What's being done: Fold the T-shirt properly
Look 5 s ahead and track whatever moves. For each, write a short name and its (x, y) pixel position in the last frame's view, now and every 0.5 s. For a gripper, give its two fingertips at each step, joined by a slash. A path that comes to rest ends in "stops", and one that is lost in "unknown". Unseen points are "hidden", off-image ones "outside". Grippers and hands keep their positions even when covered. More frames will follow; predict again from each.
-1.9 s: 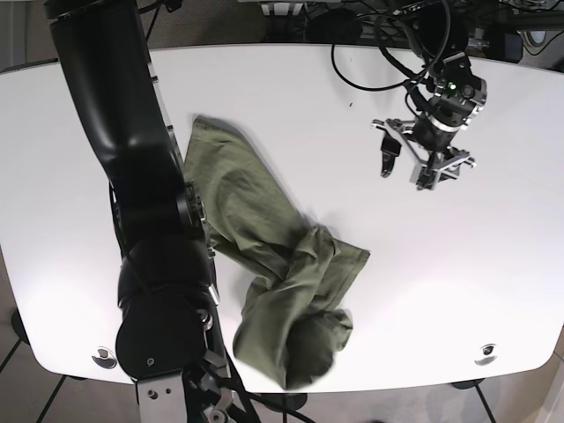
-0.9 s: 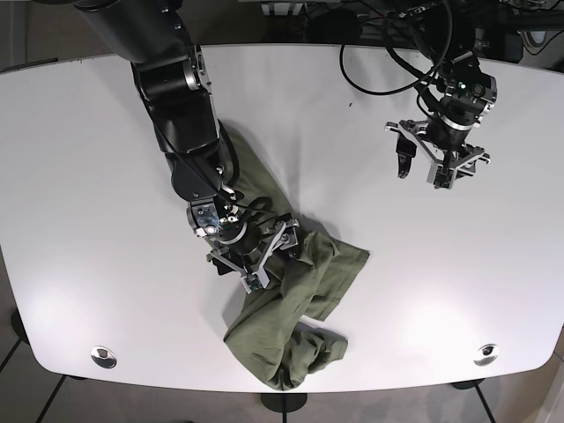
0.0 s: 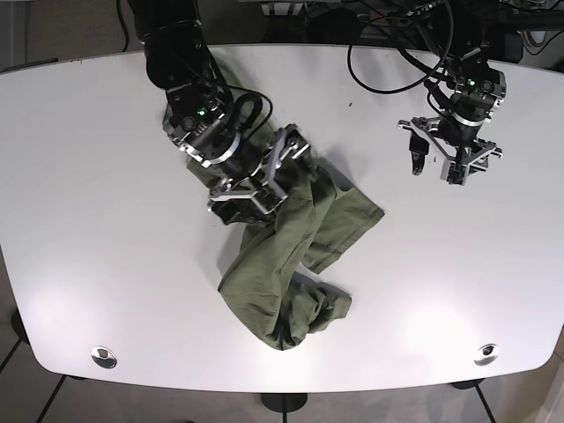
olive green T-shirt: (271, 211) (271, 211) (263, 211) (272, 208) (298, 231) (360, 338) (320, 333) (289, 335) (292, 333) (294, 332) (315, 347)
robot's left gripper: (451, 186)/(421, 178) (453, 186)/(422, 177) (453, 182)/(423, 173) (453, 182)/(423, 173) (412, 178)/(383, 164) (427, 193)/(396, 191) (478, 252)/(433, 253) (423, 247)/(379, 235) (394, 271)/(350, 255) (380, 277)/(343, 265) (434, 303)/(433, 303)
robot's right gripper: (310, 184)/(265, 221) (330, 215)/(297, 249) (298, 229)/(264, 259) (296, 242)/(294, 244) (355, 377)/(352, 380) outside outside outside outside outside outside

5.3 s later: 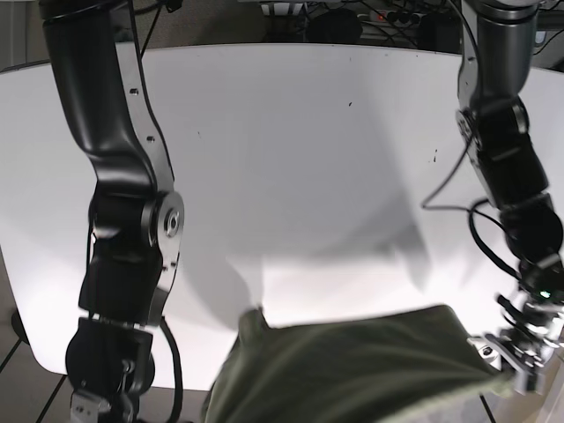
olive green T-shirt: (344, 370) (339, 360) (322, 232) (322, 195) (322, 193) (323, 192) (323, 192) (323, 192) (325, 191) (325, 191) (324, 209)
robot's left gripper: (503, 381)/(501, 381) (513, 313)/(511, 312) (485, 179)/(483, 179) (506, 133)/(486, 129) (556, 151)/(526, 150) outside/(546, 166) (542, 177)/(520, 185) (526, 186)/(503, 191) (537, 170)/(515, 177) (532, 170)/(512, 178) (509, 178)/(497, 182)
robot's right gripper: outside (170, 357)/(168, 356) (145, 203)/(143, 202) (149, 147)/(134, 144) (175, 217)/(134, 215) (200, 226)/(182, 225) (190, 224)/(188, 224) stops

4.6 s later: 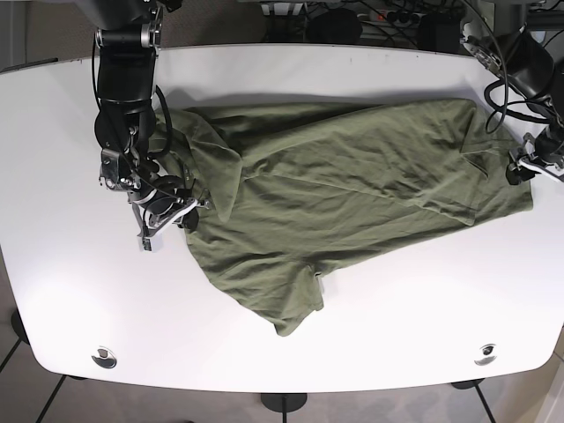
olive green T-shirt: (325, 191) (324, 214) (322, 236) (311, 310) (310, 375) (331, 338) (355, 379) (344, 310) (322, 211) (313, 189) (311, 188)
robot's left gripper: (528, 168)/(508, 176) (495, 184)/(493, 184) (523, 201)/(522, 201) (514, 377)/(513, 377) (543, 414)/(542, 413) (535, 396)/(533, 395) outside (547, 307)/(546, 307) (531, 170)/(530, 170) (556, 152)/(528, 149) (541, 144)/(509, 136)
robot's right gripper: (190, 224)/(188, 223) (188, 224)/(186, 223) (186, 248)/(183, 248) (148, 404)/(146, 404) outside outside outside (132, 308)/(129, 308) (151, 157)/(149, 157) (157, 114)/(128, 115) (144, 108)/(110, 111)

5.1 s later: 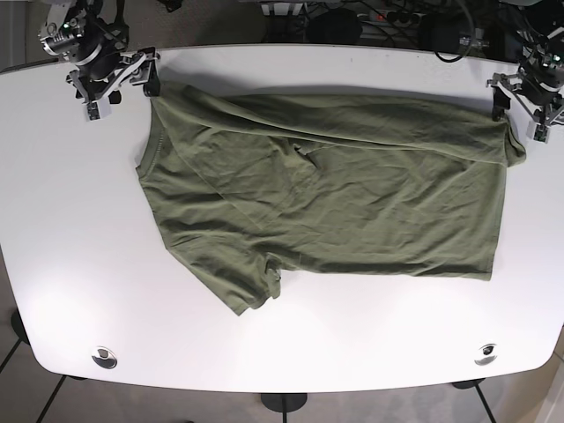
olive green T-shirt: (311, 188) (309, 183) (296, 174) (293, 172) (293, 172) (293, 172) (293, 172) (294, 177) (296, 178) (293, 165) (293, 161)
robot's left gripper: (534, 135)/(502, 127) (517, 125)/(514, 125) (531, 98)/(525, 97) (526, 148)/(506, 144) (526, 208)/(506, 205) (534, 237)/(502, 244) (487, 253)/(456, 258) (457, 261)/(457, 261) (478, 262)/(478, 262) (474, 197)/(474, 197) (499, 210)/(472, 204)
robot's right gripper: (154, 98)/(120, 103) (151, 95)/(149, 95) (132, 89)/(126, 91) (140, 140)/(102, 146) (158, 247)/(124, 248) (164, 243)/(161, 243) (165, 243)/(162, 243) (164, 248)/(161, 248) (138, 250)/(136, 250) (145, 175)/(142, 175) (168, 213)/(122, 219)

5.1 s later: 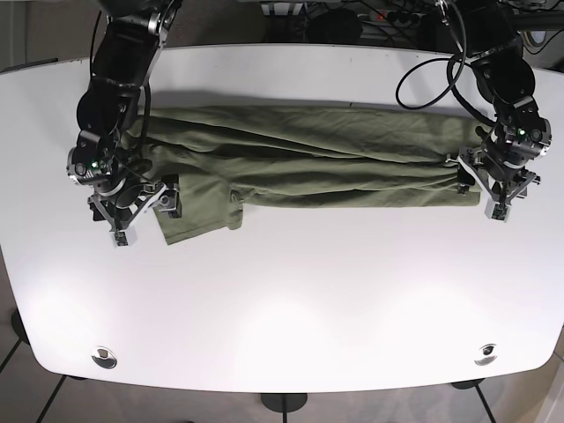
olive green T-shirt: (293, 161) (294, 160) (301, 158) (296, 162) (292, 166) (295, 164) (296, 165) (284, 166) (270, 167) (258, 167) (257, 167)
robot's left gripper: (493, 206)/(466, 200) (478, 183)/(455, 180) (481, 182)/(458, 179) (480, 182)/(458, 178) (486, 187)/(460, 184) (503, 149)/(478, 151) (477, 152)/(462, 153) (409, 172)/(403, 170) (345, 193)/(322, 189) (363, 222)/(336, 212) (397, 170)/(392, 169)
robot's right gripper: (175, 217)/(131, 220) (175, 219)/(174, 219) (151, 165)/(148, 166) (183, 158)/(152, 163) (166, 170)/(157, 171) (172, 169)/(163, 170) (176, 170)/(167, 171) (176, 170)/(167, 171) (176, 170)/(167, 171) (162, 191)/(151, 192) (130, 191)/(107, 174)

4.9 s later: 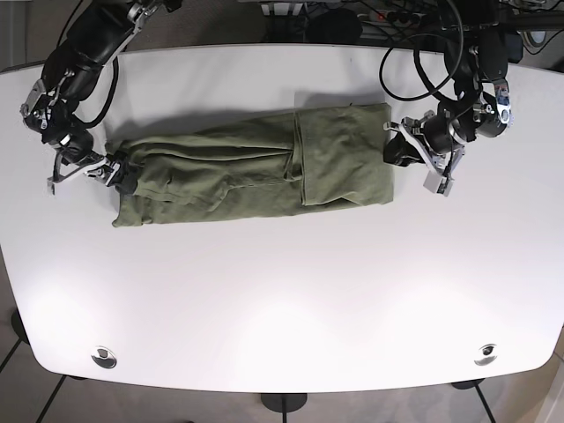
olive green T-shirt: (258, 167) (253, 167) (261, 168) (270, 169) (273, 168) stops
robot's left gripper: (398, 171)/(392, 169) (397, 168)/(392, 167) (354, 184)/(349, 182) (318, 179)/(313, 177) (417, 205)/(411, 204) (474, 183)/(468, 182) (428, 189)/(422, 186) (486, 167)/(480, 167) (485, 166)/(479, 166) (484, 166)/(478, 166) (475, 167)/(469, 166)
robot's right gripper: (129, 192)/(101, 176) (150, 185)/(146, 183) (162, 195)/(157, 196) (296, 181)/(291, 183) (344, 165)/(308, 185) (306, 152)/(269, 168) (321, 147)/(287, 170) (365, 163)/(338, 201) (353, 183)/(351, 187) (365, 191)/(344, 216) (352, 183)/(337, 206)

